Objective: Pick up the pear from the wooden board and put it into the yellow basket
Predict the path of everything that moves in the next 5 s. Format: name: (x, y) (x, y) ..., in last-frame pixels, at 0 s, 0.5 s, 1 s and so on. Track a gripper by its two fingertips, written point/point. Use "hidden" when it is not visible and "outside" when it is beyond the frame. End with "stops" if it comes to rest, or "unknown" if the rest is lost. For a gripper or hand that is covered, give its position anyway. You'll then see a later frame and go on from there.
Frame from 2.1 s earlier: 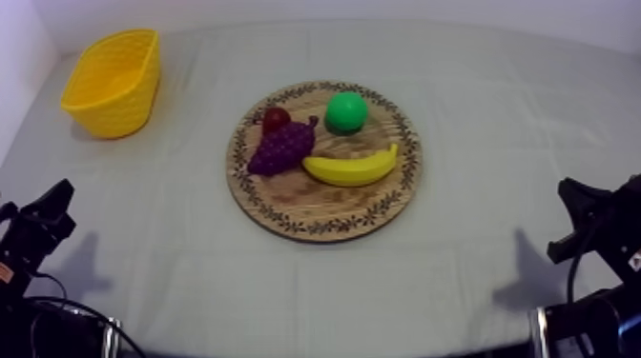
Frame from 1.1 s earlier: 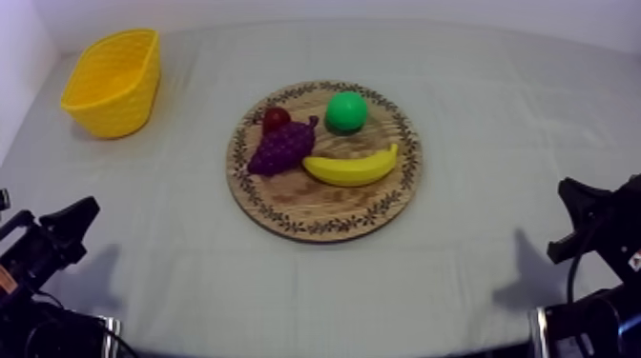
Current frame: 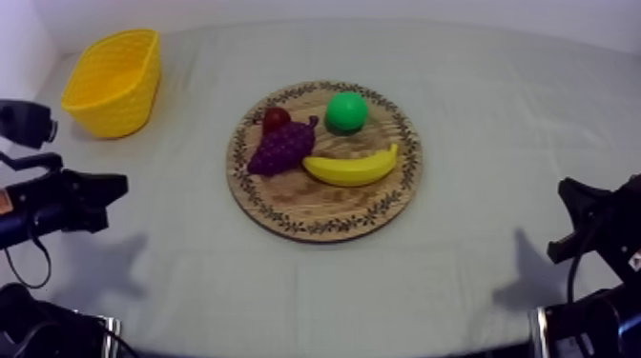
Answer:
robot's left gripper: (126, 187)/(126, 187) (162, 140)/(162, 140) (230, 103)/(230, 103) (293, 58)/(293, 58) (324, 58)/(325, 58) (309, 68)/(346, 66) (304, 80)/(369, 77) (299, 95)/(362, 95) (312, 106)/(371, 108) (320, 116)/(366, 118) (322, 115)/(365, 118)

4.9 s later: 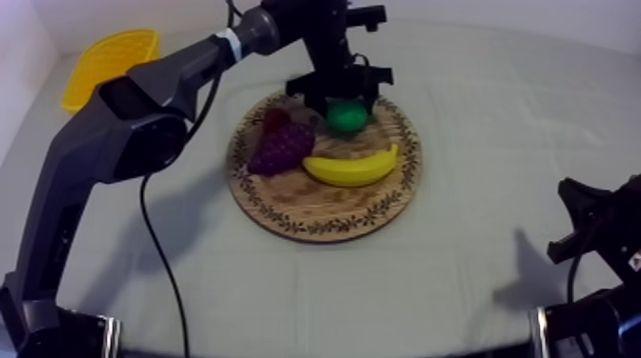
round green toy pear: (347, 112) (338, 75) (316, 42) (232, 23) (135, 21) (77, 33) (80, 40) (105, 62) (110, 87) (109, 91) (110, 92)
robot's left gripper: (323, 116)/(364, 119) (321, 88)/(369, 91) (288, 50)/(341, 49) (207, 36)/(256, 29) (110, 37)/(152, 23) (52, 50)/(90, 32) (66, 56)/(101, 40) (93, 77)/(126, 63) (82, 86)/(128, 64) (78, 72)/(118, 53) (84, 45)/(105, 36)

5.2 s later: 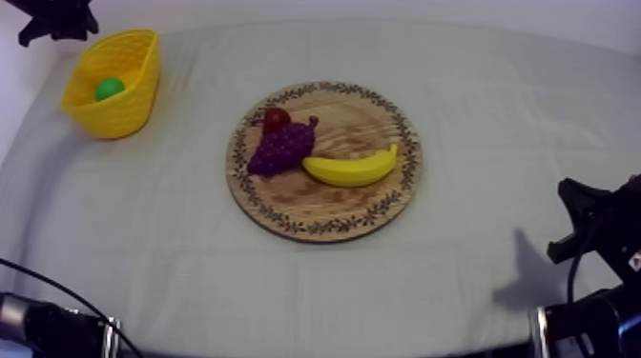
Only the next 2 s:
robot's left gripper: (86, 41)/(96, 37) (87, 50)/(87, 50) (81, 92)/(81, 92) (85, 153)/(85, 153) (91, 207)/(91, 207)

